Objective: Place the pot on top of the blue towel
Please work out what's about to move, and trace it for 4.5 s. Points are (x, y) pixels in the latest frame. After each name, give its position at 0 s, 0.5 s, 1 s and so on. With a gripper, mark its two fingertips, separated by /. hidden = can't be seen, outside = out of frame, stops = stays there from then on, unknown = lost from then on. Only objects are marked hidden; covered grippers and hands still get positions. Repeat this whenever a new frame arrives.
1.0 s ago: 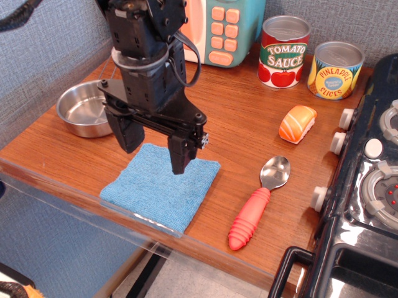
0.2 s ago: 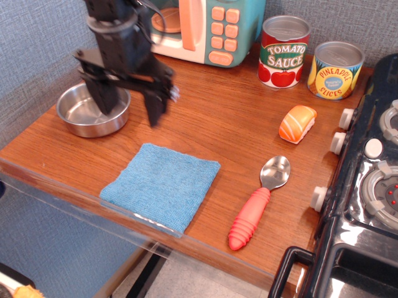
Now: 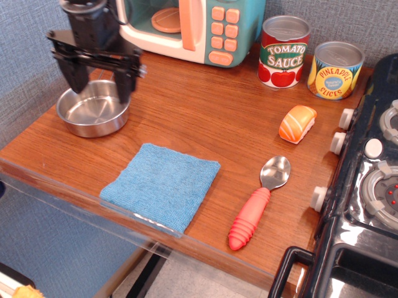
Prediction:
small steel pot: (93, 109) (94, 110) (95, 112) (101, 107) (112, 96) (165, 129) (160, 166) (160, 174) (159, 183) (159, 183)
black robot gripper: (78, 92)/(124, 103) (94, 107)/(132, 117) (110, 121)/(140, 131) (118, 112)/(133, 119) (131, 92)/(139, 96) (188, 130)/(197, 137) (183, 168)/(193, 174) (179, 169)/(201, 180) (174, 171)/(210, 186) (171, 160)/(220, 182)

